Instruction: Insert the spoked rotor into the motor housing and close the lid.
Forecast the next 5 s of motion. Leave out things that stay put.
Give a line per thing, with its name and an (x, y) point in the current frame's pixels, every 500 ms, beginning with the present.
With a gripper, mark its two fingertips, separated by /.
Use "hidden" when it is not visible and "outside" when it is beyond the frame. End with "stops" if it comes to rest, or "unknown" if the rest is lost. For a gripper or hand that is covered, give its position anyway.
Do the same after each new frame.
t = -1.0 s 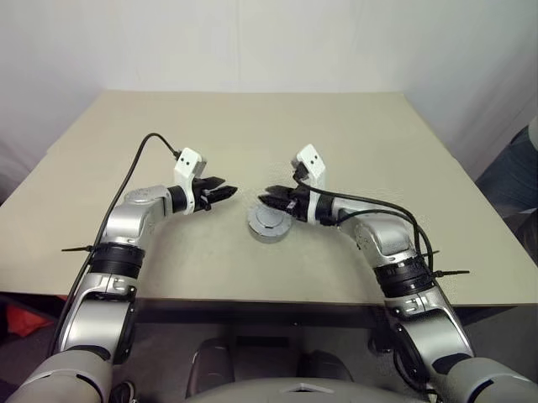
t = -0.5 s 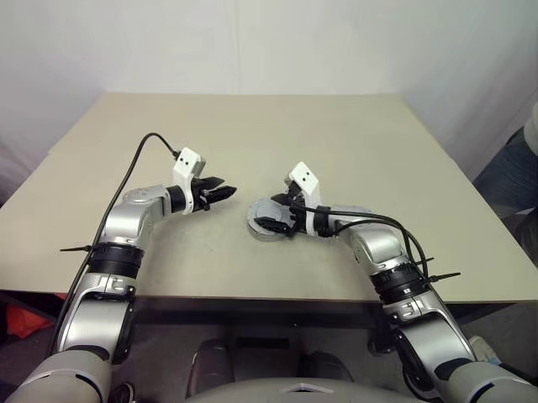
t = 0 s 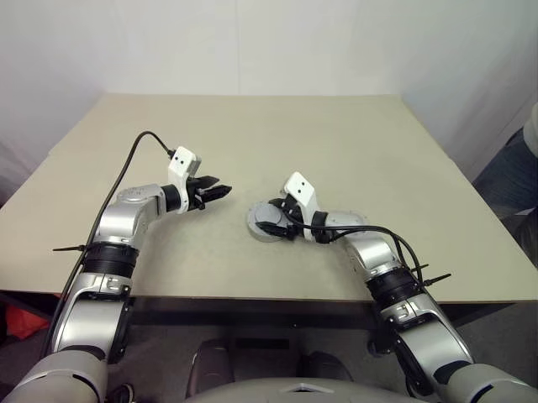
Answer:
round gray motor housing: (269, 221) (271, 222) (271, 222) (272, 224) (273, 225) (269, 225) (262, 225) (255, 225) (248, 222) (240, 223) (236, 223)
left gripper: (232, 187)/(220, 179) (232, 187)/(219, 179) (282, 197)/(274, 195) (270, 212)/(262, 210) (272, 218)/(263, 216) (271, 217)/(262, 216) (260, 217)/(251, 215) (249, 217)/(240, 214) (240, 216)/(231, 214) (237, 212)/(229, 212) (235, 207)/(226, 206)
right gripper: (255, 223)/(268, 201) (257, 225)/(269, 202) (257, 226)/(269, 202) (258, 228)/(271, 204) (270, 227)/(286, 204) (298, 213)/(316, 204) (277, 214)/(295, 218) (256, 216)/(274, 232) (247, 211)/(267, 228) (240, 213)/(257, 228) (240, 213)/(255, 225)

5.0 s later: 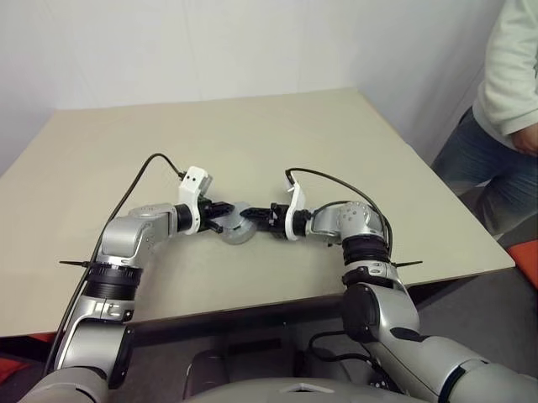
round gray motor housing: (236, 223) (235, 200) (234, 177) (231, 166) (231, 166) (230, 166) (228, 170) (179, 179) (128, 193) stops
left gripper: (235, 207)/(226, 206) (215, 188)/(208, 192) (196, 169)/(190, 178) (190, 155)/(184, 176) (208, 154)/(203, 174) (227, 152)/(221, 173) (232, 156)/(225, 176) (180, 165)/(178, 183) (123, 176)/(126, 196) (88, 183)/(96, 206) (104, 178)/(98, 191)
right gripper: (240, 213)/(255, 225) (240, 190)/(253, 205) (241, 166)/(251, 184) (239, 155)/(248, 175) (238, 155)/(248, 175) (238, 155)/(249, 175) (242, 152)/(256, 176) (255, 154)/(269, 176) (262, 156)/(275, 177) (259, 157)/(274, 175) (285, 158)/(305, 163)

